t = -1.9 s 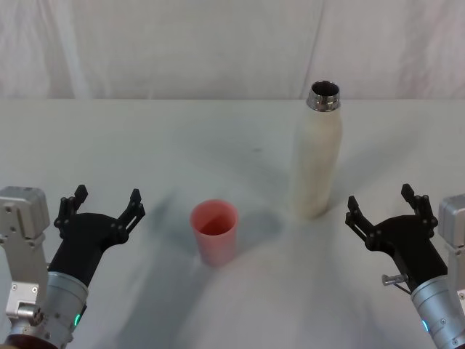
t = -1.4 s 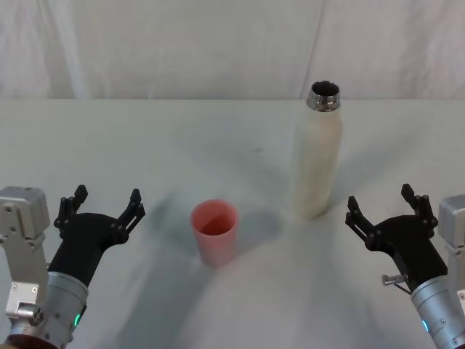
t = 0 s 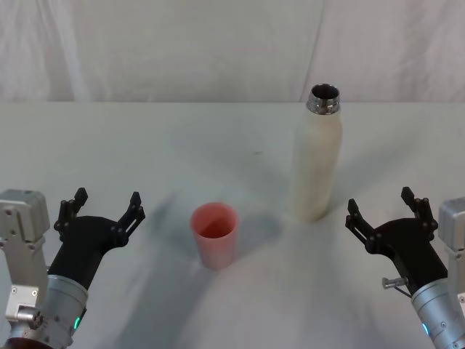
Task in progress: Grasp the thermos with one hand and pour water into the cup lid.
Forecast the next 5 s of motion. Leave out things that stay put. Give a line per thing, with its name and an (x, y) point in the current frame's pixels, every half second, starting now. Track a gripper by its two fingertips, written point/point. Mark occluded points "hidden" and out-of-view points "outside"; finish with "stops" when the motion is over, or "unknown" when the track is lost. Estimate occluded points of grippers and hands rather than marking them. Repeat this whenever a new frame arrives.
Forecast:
robot's right gripper: (350, 196)/(401, 185) (337, 195)/(387, 182) (320, 188)/(368, 174) (318, 179)/(363, 166) (310, 173)/(354, 160) (303, 166)/(346, 153) (296, 162)/(338, 149) (291, 158)/(333, 144) (289, 155)/(330, 143) (288, 148)/(328, 136) (286, 147)/(325, 135)

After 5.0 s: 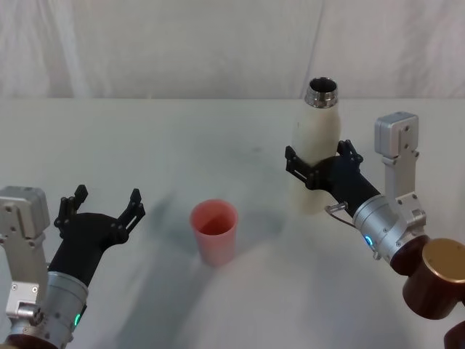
white thermos bottle: (316, 148) (318, 142) (324, 129) (324, 130) (324, 132) (318, 136) (309, 143) (305, 151) (305, 160) (300, 168) (297, 171)
robot's right gripper: (286, 147)/(325, 135) (289, 140)/(330, 126) (294, 130)/(336, 115) (294, 130)/(336, 114) (294, 132)/(335, 114) (286, 142)/(327, 116) (278, 154)/(315, 120) (279, 166)/(311, 129) (277, 177)/(302, 137) (274, 186)/(293, 146) (273, 189)/(288, 149)

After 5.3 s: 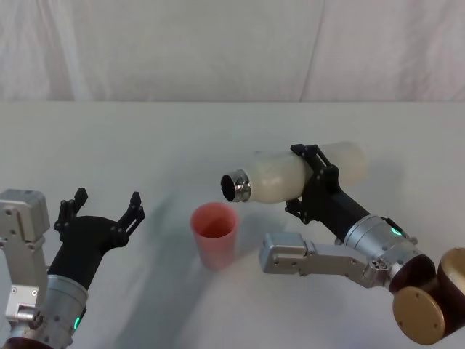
white thermos bottle: (296, 173) (293, 174) (292, 173) (293, 170) (294, 167) (294, 164) (295, 163) (295, 164) (295, 163) (296, 161) (298, 157)
robot's right gripper: (272, 190)/(286, 150) (270, 191)/(280, 151) (271, 193)/(278, 152) (273, 192)/(278, 152) (275, 188)/(278, 149) (275, 185)/(278, 145) (276, 183)/(278, 143) (276, 183)/(278, 143) (276, 183)/(278, 143) (275, 182)/(278, 142) (275, 178)/(286, 136)

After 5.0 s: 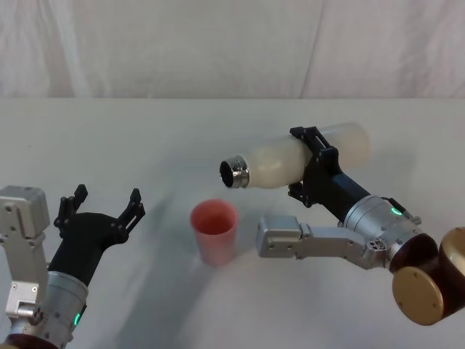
white thermos bottle: (298, 157) (299, 153) (296, 149) (300, 145) (310, 141) (319, 141) (324, 144) (323, 144) (312, 143) (311, 142) (309, 147)
robot's right gripper: (275, 178)/(286, 136) (272, 173)/(294, 130) (270, 164)/(302, 123) (274, 154)/(312, 119) (276, 149)/(317, 122) (289, 143)/(331, 124) (294, 147)/(335, 132) (293, 144)/(335, 130) (282, 142)/(322, 129) (283, 139)/(323, 126) (281, 143)/(321, 132)

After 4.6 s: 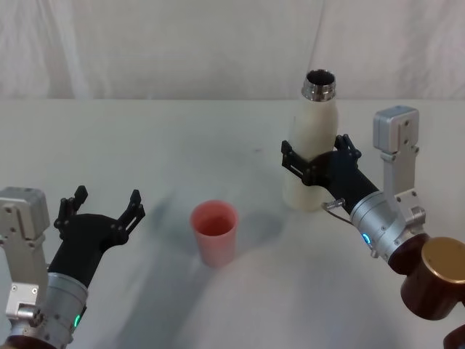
white thermos bottle: (311, 142) (309, 148) (310, 150) (309, 152) (309, 151) (310, 151) (314, 151) (315, 153) stops
robot's right gripper: (283, 140)/(323, 128) (282, 144)/(321, 132) (282, 146)/(321, 134) (281, 148)/(320, 136) (279, 149)/(320, 137) (283, 151)/(324, 138) (295, 157)/(336, 145) (310, 170)/(353, 158) (327, 181)/(373, 169) (338, 189)/(385, 180) (340, 200)/(387, 193)

